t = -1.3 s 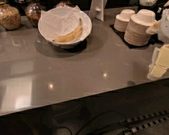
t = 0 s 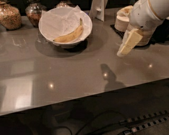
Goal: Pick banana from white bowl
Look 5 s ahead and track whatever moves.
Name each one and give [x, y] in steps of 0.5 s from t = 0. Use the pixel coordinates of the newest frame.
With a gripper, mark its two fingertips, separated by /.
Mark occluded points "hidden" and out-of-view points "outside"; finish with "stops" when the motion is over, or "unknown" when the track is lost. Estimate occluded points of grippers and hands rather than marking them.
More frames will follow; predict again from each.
robot gripper: [119, 55]/[118, 14] [102, 43]/[98, 5] [95, 32]/[91, 0] [94, 32]/[89, 0] [89, 30]/[80, 0] [84, 28]/[71, 0] [83, 28]/[68, 0] [81, 29]/[64, 4] [78, 30]/[66, 16] [79, 34]/[68, 20] [79, 37]/[69, 24]

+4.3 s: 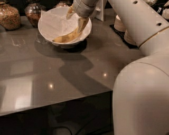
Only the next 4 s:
yellow banana: [71, 35] [71, 35] [71, 35] [71, 35] [71, 35] [70, 35] [69, 35] [69, 34] [69, 32]
robot gripper: [79, 33]/[67, 19] [79, 36]/[69, 23] [80, 38]/[70, 26] [80, 40]/[70, 29] [78, 40]/[69, 30] [76, 41]/[68, 32] [75, 40]/[68, 31] [75, 37]/[69, 29] [78, 33]/[71, 26]

